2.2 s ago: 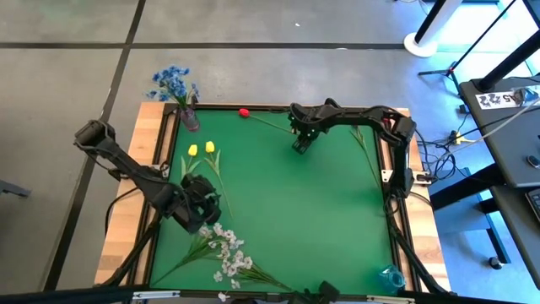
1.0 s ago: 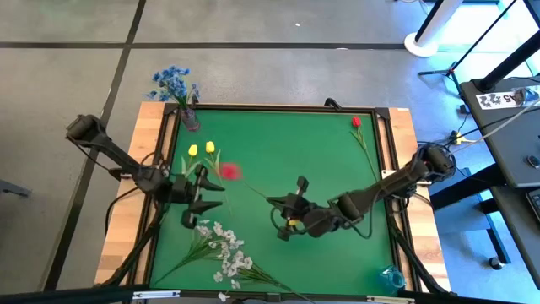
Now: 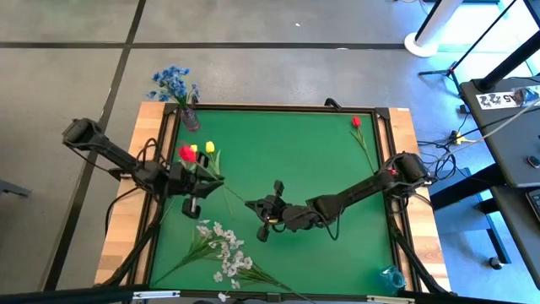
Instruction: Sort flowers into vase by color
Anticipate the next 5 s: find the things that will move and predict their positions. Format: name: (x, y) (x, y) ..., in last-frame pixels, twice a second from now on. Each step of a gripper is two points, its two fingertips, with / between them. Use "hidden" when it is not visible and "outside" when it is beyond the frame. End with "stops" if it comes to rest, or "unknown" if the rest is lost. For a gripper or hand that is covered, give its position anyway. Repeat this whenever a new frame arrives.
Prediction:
red tulip: (209, 174) (202, 159) (190, 126) (178, 95) (179, 91) (183, 94) (185, 106) stops
robot's left gripper: (224, 178)/(223, 181) (220, 156)/(221, 156) (181, 106)/(181, 106) (180, 90)/(180, 90) (178, 87)/(179, 87) (183, 96)/(184, 96) (185, 98)/(187, 98) (180, 101)/(186, 102) (183, 122)/(190, 126) (203, 156)/(206, 161) (218, 190)/(217, 197)
robot's right gripper: (246, 203)/(246, 203) (244, 203)/(249, 193) (241, 204)/(251, 186) (241, 201)/(250, 184) (240, 198)/(248, 181) (240, 198)/(248, 181) (240, 198)/(249, 181) (242, 199)/(250, 182) (254, 185)/(264, 171) (331, 152)/(343, 145) (358, 152)/(366, 148)

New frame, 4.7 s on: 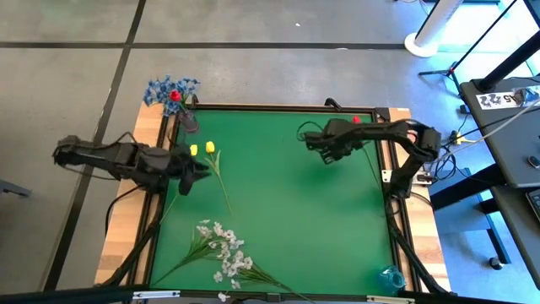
red tulip: (364, 145) (364, 145) (364, 145) (364, 145) (364, 145) (364, 145) (362, 144) (313, 162) (273, 185) (246, 197) (244, 202)
robot's left gripper: (211, 170)/(212, 175) (221, 197)/(219, 204) (225, 208)/(223, 216) (224, 221)/(221, 229) (225, 225)/(223, 234) (225, 225)/(223, 234) (225, 225)/(223, 234) (227, 220)/(226, 229) (230, 213)/(229, 222) (229, 207)/(227, 219) (238, 197)/(235, 209)
robot's right gripper: (345, 152)/(355, 146) (358, 149)/(367, 146) (353, 145)/(362, 143) (363, 168)/(372, 167) (369, 155)/(378, 156) (370, 159)/(377, 157) (368, 157)/(369, 157) (316, 169)/(316, 169) (285, 201)/(286, 201) (244, 205)/(244, 204) (237, 202)/(237, 202)

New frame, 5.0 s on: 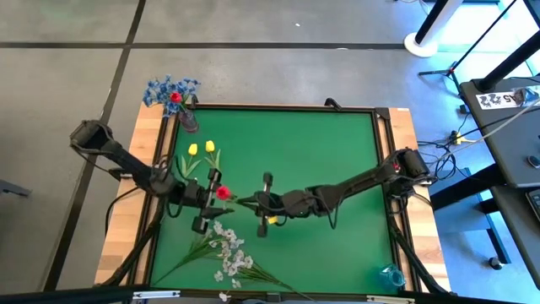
red tulip: (245, 203) (237, 192) (208, 149) (182, 108) (183, 97) (183, 94) (181, 97) (177, 99) (181, 108) stops
robot's left gripper: (237, 198)/(234, 210) (241, 190)/(241, 191) (210, 132)/(210, 133) (184, 103)/(185, 103) (184, 88)/(184, 88) (186, 87)/(187, 87) (182, 91)/(183, 91) (176, 99)/(177, 99) (181, 102)/(186, 103) (174, 117)/(183, 119) (194, 160)/(199, 164)
robot's right gripper: (237, 203)/(237, 203) (236, 198)/(237, 195) (234, 201)/(241, 179) (238, 201)/(244, 179) (237, 196)/(244, 175) stops

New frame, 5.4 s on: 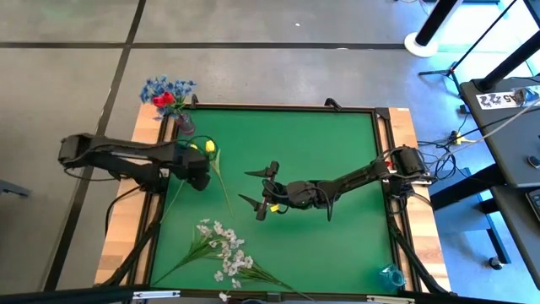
yellow tulip: (183, 177) (187, 178) (208, 186) (231, 203) (243, 210) (259, 207) (312, 193) (351, 214) (387, 245) (407, 254) (408, 257)
robot's left gripper: (188, 174)/(195, 178) (191, 173)/(195, 177) (206, 188)/(206, 189) (238, 206)/(238, 206) (244, 214)/(244, 214) (228, 209)/(227, 216) (222, 216)/(220, 224) (234, 204)/(235, 211) (243, 207)/(245, 213) (248, 216)/(249, 222) (240, 250)/(240, 256)
robot's right gripper: (238, 194)/(245, 173) (239, 195)/(245, 174) (239, 194)/(245, 173) (239, 209)/(243, 188) (242, 209)/(245, 199) (255, 204)/(255, 203) (316, 191)/(315, 191) (324, 190)/(323, 189) (393, 259)/(393, 258) (409, 259)/(409, 258) (401, 241)/(401, 241)

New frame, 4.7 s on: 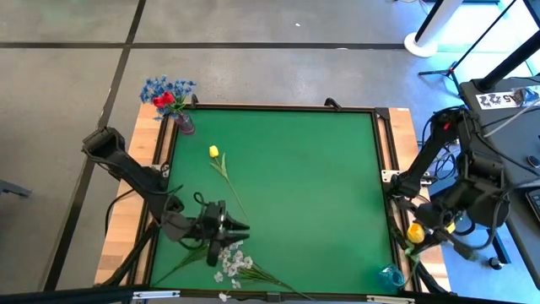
yellow tulip: (412, 253) (405, 260) (398, 267) (392, 274) (389, 275) (389, 274) (389, 274) (389, 274) (389, 274) (394, 281) (399, 288)
white flower bunch: (202, 248) (202, 248) (202, 248) (202, 248) (217, 243) (248, 219) (281, 190) (303, 186) (326, 182) (358, 205) (391, 229)
white flower bunch: (251, 274) (251, 274) (251, 274) (251, 274) (257, 269) (269, 259) (282, 252) stops
robot's left gripper: (250, 228)/(249, 236) (224, 254)/(226, 258) (203, 265)/(207, 269) (181, 257)/(184, 262) (195, 253)/(197, 255) (227, 226)/(227, 227) (279, 189)/(279, 189) (310, 192)/(310, 192) (303, 195)/(305, 201) (275, 205)/(277, 214) (272, 202)/(275, 210)
robot's right gripper: (410, 255)/(410, 255) (398, 245)/(398, 244) (411, 268)/(401, 258) (414, 270)/(398, 252) (410, 268)/(394, 250) (358, 216)/(352, 197) (317, 211)/(316, 192) (310, 199)/(311, 181) (318, 193)/(318, 192) (432, 220)/(431, 220) (408, 250)/(407, 249)

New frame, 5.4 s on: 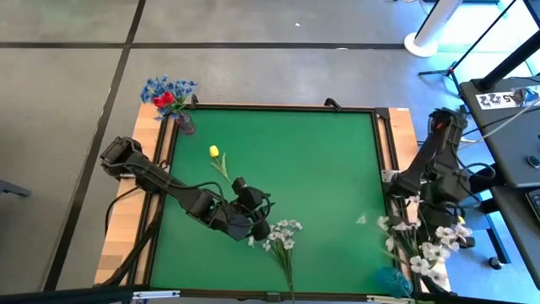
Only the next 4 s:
yellow tulip: (402, 294) (399, 290) (389, 266) (399, 260) (401, 267) (402, 274) (400, 276) (395, 271) (389, 266)
white flower bunch: (417, 247) (414, 233) (416, 212) (417, 205) (420, 209) (423, 213) (423, 215) (417, 213) (412, 211)
robot's left gripper: (271, 196)/(275, 203) (273, 196)/(276, 203) (273, 196)/(277, 203) (273, 196)/(277, 203) (273, 196)/(277, 202) (273, 195)/(277, 202) (273, 196)/(277, 203) (316, 230)/(316, 239) (364, 242)/(363, 250)
robot's right gripper: (425, 268)/(424, 268) (411, 256)/(410, 256) (418, 234)/(417, 234) (421, 221)/(421, 221) (426, 225)/(426, 225) (419, 243)/(418, 242) (423, 242)/(423, 242) (413, 237)/(413, 237) (410, 235)/(410, 235)

